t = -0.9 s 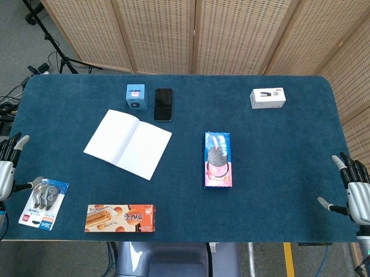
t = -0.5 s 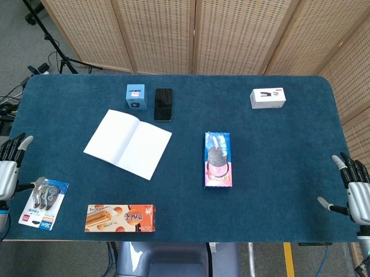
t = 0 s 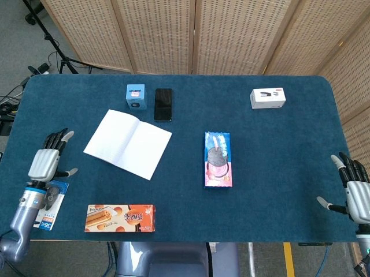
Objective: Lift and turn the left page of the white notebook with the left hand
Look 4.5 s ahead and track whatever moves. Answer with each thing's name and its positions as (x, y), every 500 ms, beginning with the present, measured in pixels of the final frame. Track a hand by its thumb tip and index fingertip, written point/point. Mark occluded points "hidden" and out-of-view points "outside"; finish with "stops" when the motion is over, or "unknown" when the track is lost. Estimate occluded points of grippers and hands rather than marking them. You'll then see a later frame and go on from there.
white notebook: (128, 144) (128, 144) (128, 144) (128, 144) (128, 143) (131, 141) (140, 141) (145, 144) (149, 147) (151, 149)
left robot hand: (77, 169)/(73, 132) (92, 163)/(91, 130) (97, 162)/(96, 129) (100, 161)/(100, 129) (102, 159)/(102, 128) (102, 154)/(105, 125) (116, 156)/(126, 135) (103, 159)/(107, 133) (82, 163)/(78, 128) (69, 164)/(61, 124)

